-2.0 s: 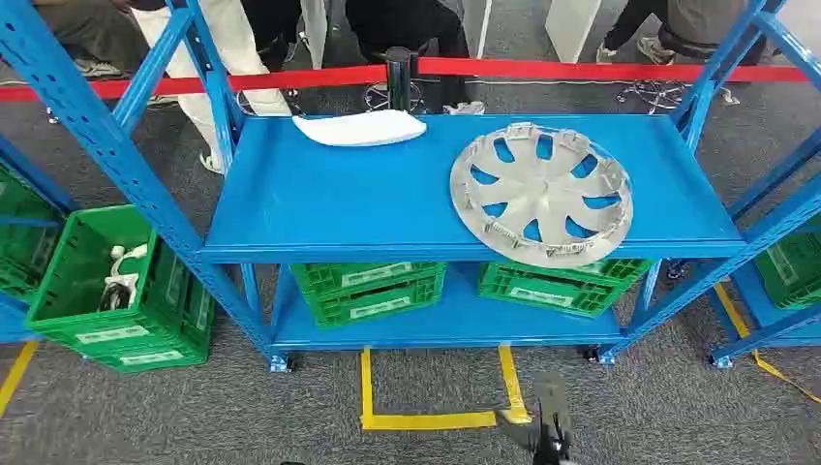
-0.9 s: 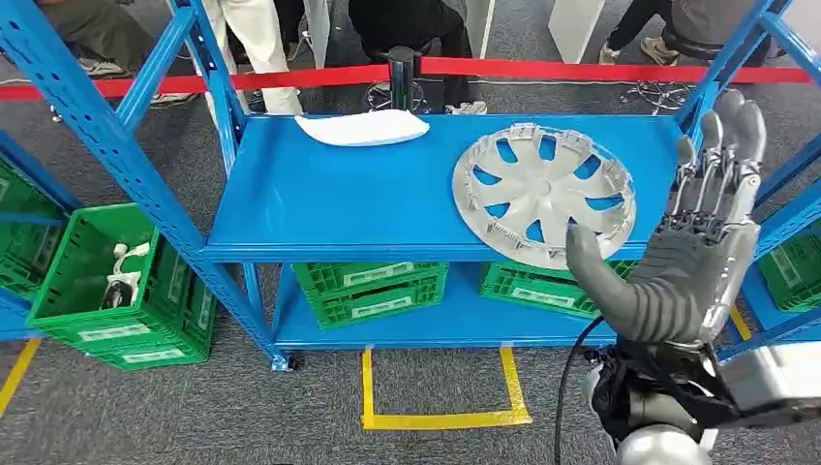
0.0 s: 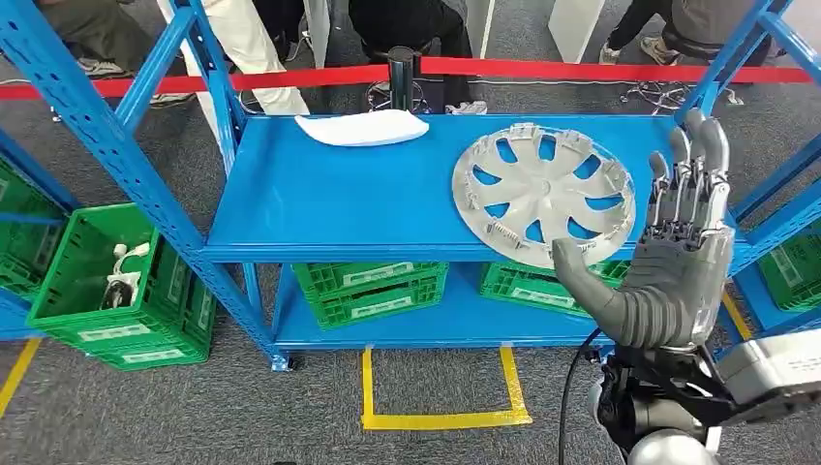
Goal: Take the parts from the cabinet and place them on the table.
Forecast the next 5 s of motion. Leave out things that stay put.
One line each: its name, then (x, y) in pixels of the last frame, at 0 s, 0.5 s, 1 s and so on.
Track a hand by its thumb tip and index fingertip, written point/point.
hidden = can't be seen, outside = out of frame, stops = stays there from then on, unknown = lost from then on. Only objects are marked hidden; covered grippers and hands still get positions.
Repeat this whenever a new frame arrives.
silver plastic hubcap: (544, 195) (544, 195) (544, 195) (547, 198) (548, 201) (539, 208) (556, 225) (557, 235) (568, 238) stops
right robot hand: (562, 241)/(712, 119) (557, 250)/(700, 132) (555, 254)/(697, 137) (559, 256)/(702, 139) (562, 257)/(707, 141) (555, 254)/(696, 137) (553, 254)/(693, 137) (551, 251)/(685, 134) (555, 236)/(659, 114) (637, 228)/(689, 110) (688, 229)/(696, 118)

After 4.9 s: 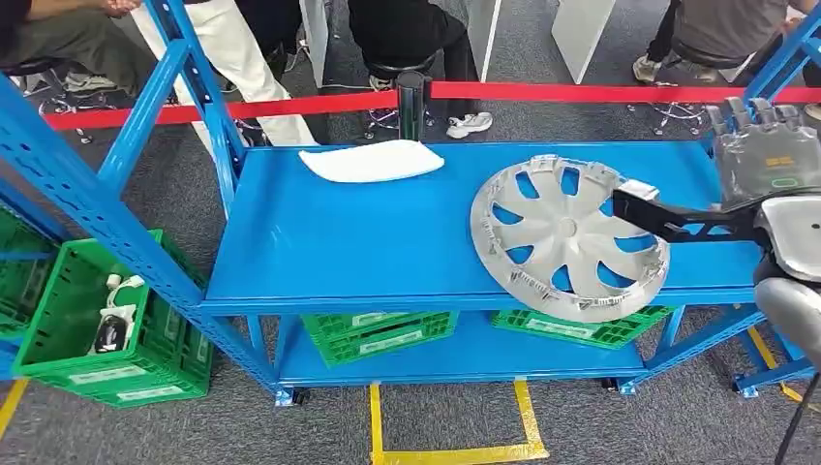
silver plastic hubcap: (570, 238) (567, 237) (565, 236) (567, 237) (574, 236) (579, 236) (580, 236) (573, 230) (546, 165) (567, 128) (594, 102)
right robot hand: (703, 221)/(713, 107) (628, 261)/(625, 163) (553, 301)/(537, 219) (540, 327)/(518, 254) (570, 332)/(542, 266) (586, 316)/(559, 267) (582, 305)/(556, 268) (571, 288)/(544, 253) (567, 219)/(559, 170) (592, 183)/(593, 134) (617, 162)/(620, 114)

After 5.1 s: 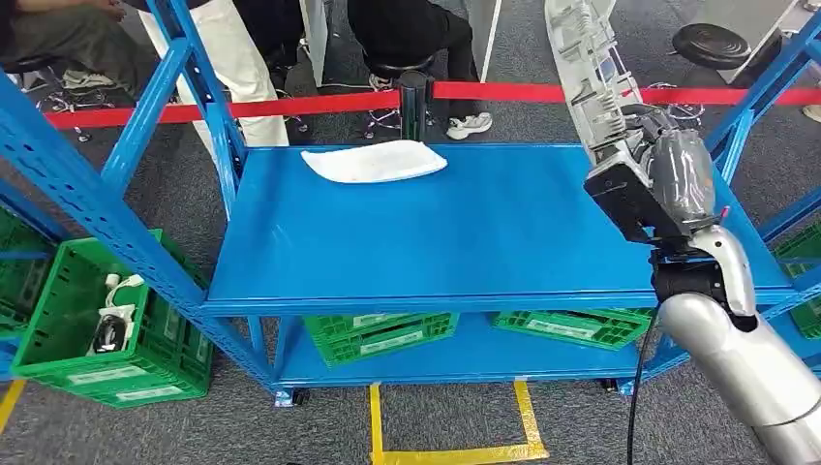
silver plastic hubcap: (599, 96) (632, 73) (638, 64) (644, 54) (610, 57) (610, 63) (618, 70) (625, 77) (625, 83) (625, 89) (631, 90)
right robot hand: (622, 158)/(625, 110) (635, 130)/(658, 81) (648, 129)/(678, 71) (662, 128)/(698, 60) (630, 132)/(665, 69) (633, 137)/(667, 77) (645, 142)/(678, 86) (654, 148)/(686, 94) (656, 156)/(687, 102) (657, 164)/(688, 110) (663, 168)/(694, 114)

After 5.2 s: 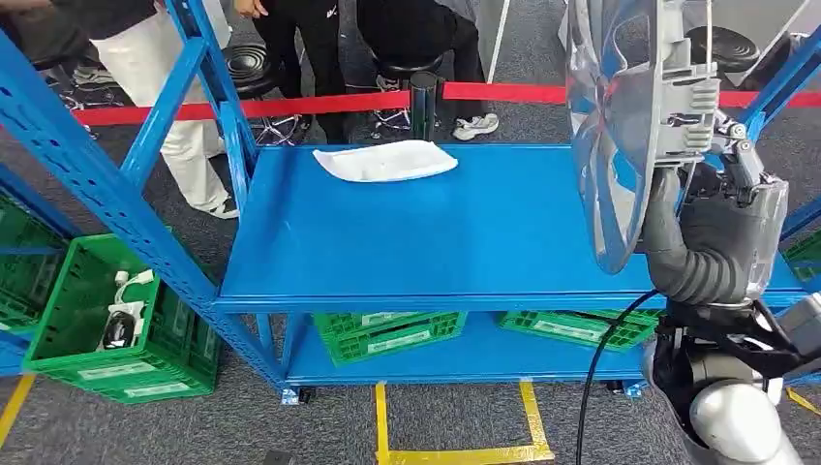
silver plastic hubcap: (634, 91) (614, 86) (630, 88) (623, 86) (632, 89) (628, 84) (632, 92) (633, 104) (630, 109) (631, 113) (640, 122)
right robot hand: (666, 170)/(697, 116) (649, 162)/(679, 109) (665, 164)/(696, 110) (658, 160)/(690, 107) (674, 163)/(707, 110) (671, 158)/(703, 105) (669, 172)/(704, 121) (657, 188)/(694, 137) (651, 192)/(687, 141) (653, 195)/(688, 144) (660, 211)/(698, 159)

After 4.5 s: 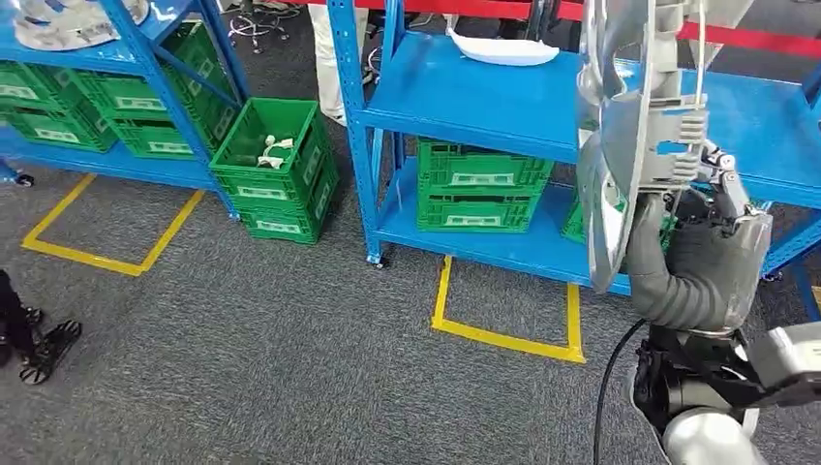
silver plastic hubcap: (631, 113) (640, 122) (648, 131) (649, 133) (645, 129) (641, 126) (622, 109) (611, 104) (627, 104) (638, 105) (649, 105)
right robot hand: (653, 195)/(688, 144) (660, 211)/(698, 159) (667, 227)/(708, 175) (666, 231)/(708, 179) (659, 227)/(702, 175) (653, 224)/(697, 171) (631, 211)/(673, 156) (618, 205)/(659, 150) (632, 201)/(675, 146) (651, 201)/(694, 146) (669, 200)/(713, 146)

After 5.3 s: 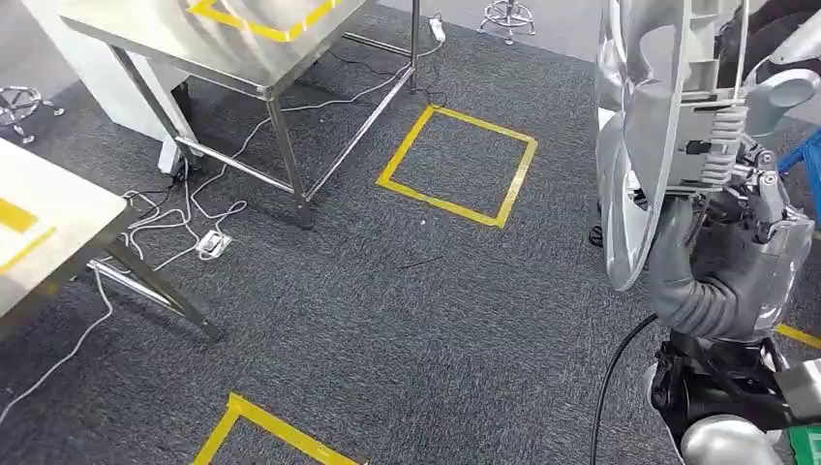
silver plastic hubcap: (655, 105) (669, 112) (672, 118) (663, 123) (636, 119) (625, 118) (614, 117) (606, 118) (607, 117) (610, 120) (627, 126)
right robot hand: (680, 199)/(725, 146) (685, 210)/(732, 157) (688, 218)/(733, 165) (684, 222)/(726, 170) (659, 217)/(701, 165) (650, 217)/(691, 165) (637, 211)/(673, 161) (635, 210)/(668, 159) (637, 209)/(670, 157) (644, 213)/(679, 161) (668, 221)/(707, 171)

